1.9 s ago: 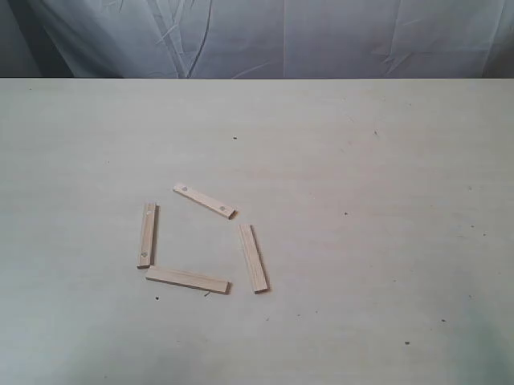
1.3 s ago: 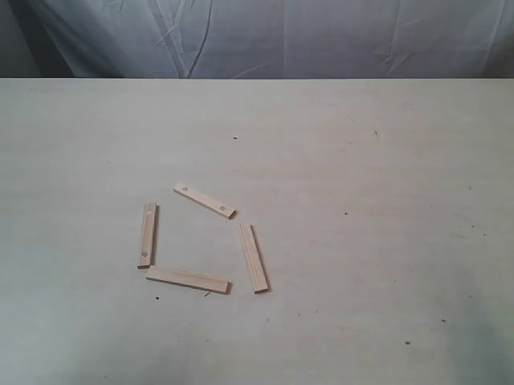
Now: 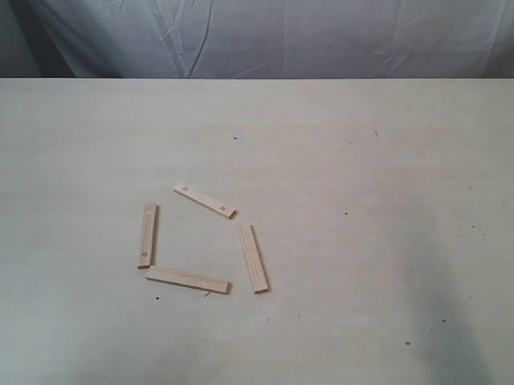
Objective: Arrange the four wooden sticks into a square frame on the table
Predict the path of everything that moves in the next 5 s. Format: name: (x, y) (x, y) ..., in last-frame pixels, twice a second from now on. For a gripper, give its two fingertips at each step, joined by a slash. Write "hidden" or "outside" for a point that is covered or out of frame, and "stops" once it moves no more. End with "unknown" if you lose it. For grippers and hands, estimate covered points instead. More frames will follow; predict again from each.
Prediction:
wooden stick with two dots: (204, 201) (204, 201) (204, 201) (204, 201) (252, 163) (283, 153) (282, 164) (282, 165) (282, 166) (282, 166) hidden
plain wooden stick: (253, 258) (253, 258) (253, 258) (253, 258) (253, 258) (253, 258) (253, 258) (253, 258) (253, 258) (253, 258) (259, 239)
robot's right gripper: outside (486, 103)/(486, 103) (243, 145)/(243, 144) (190, 201)/(205, 183) (226, 187)/(230, 176) (273, 160)/(274, 150) (270, 171)/(271, 157) (254, 136)/(267, 120) (221, 188)/(248, 180) (234, 258)/(262, 248) (241, 257)/(256, 252)

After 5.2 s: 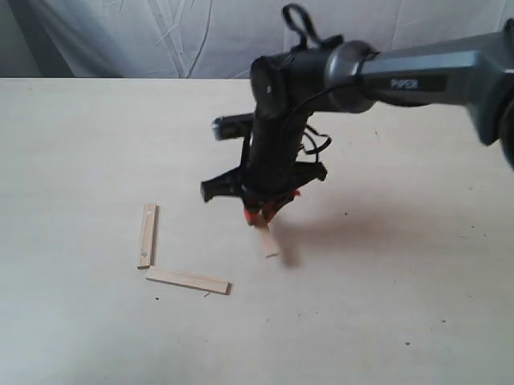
plain wooden stick: (263, 226) (302, 183) (305, 185) (307, 186) (306, 184) (304, 182) (304, 182) (304, 182) (304, 182) (304, 182) hidden
wooden stick with two dots: (147, 236) (147, 236) (147, 236) (147, 236) (147, 236) (147, 236) (147, 236) (148, 236) (149, 235) (153, 232) (170, 220)
robot's right gripper: (250, 222)/(265, 219) (293, 177)/(307, 177) (293, 182)/(307, 182) (298, 184)/(312, 184) (291, 177)/(321, 174) (232, 209)/(261, 195) (172, 249)/(201, 221) (126, 226)/(166, 213) (148, 241)/(152, 240) (117, 222)/(162, 214) (146, 234)/(162, 230)

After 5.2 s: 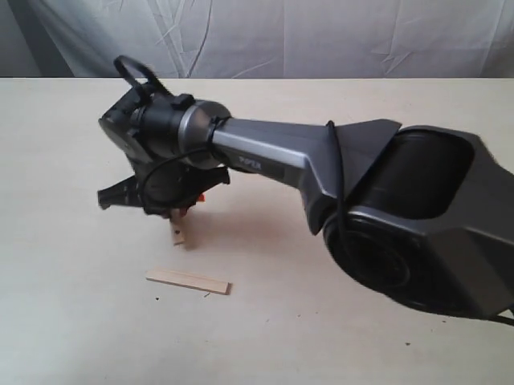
wooden stick with two dots: (176, 216) (228, 187) (254, 177) stops
plain wooden stick: (187, 280) (187, 280) (187, 280) (187, 280) (187, 280) (187, 279) (189, 270) (239, 222) (280, 188) (278, 192) (278, 194)
robot's right gripper: (163, 217)/(178, 213) (240, 157)/(254, 156) (249, 177)/(263, 175) (239, 182)/(263, 180) (248, 157)/(254, 154) (186, 303)/(205, 265) (180, 290)/(187, 272) (223, 197)/(226, 184) (273, 197)/(273, 185) (272, 202)/(271, 190) (266, 155)/(274, 141)

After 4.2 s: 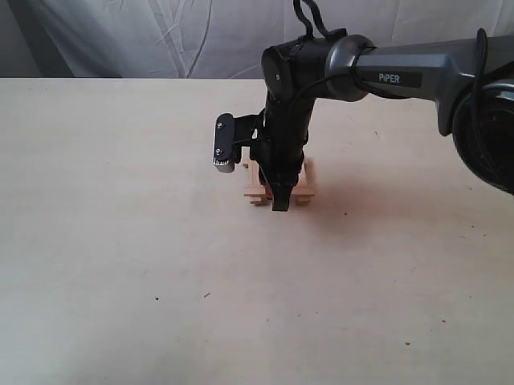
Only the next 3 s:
robot's right gripper: (272, 200)/(271, 188) (267, 211)/(269, 177) (363, 146)/(364, 146) outside outside outside outside

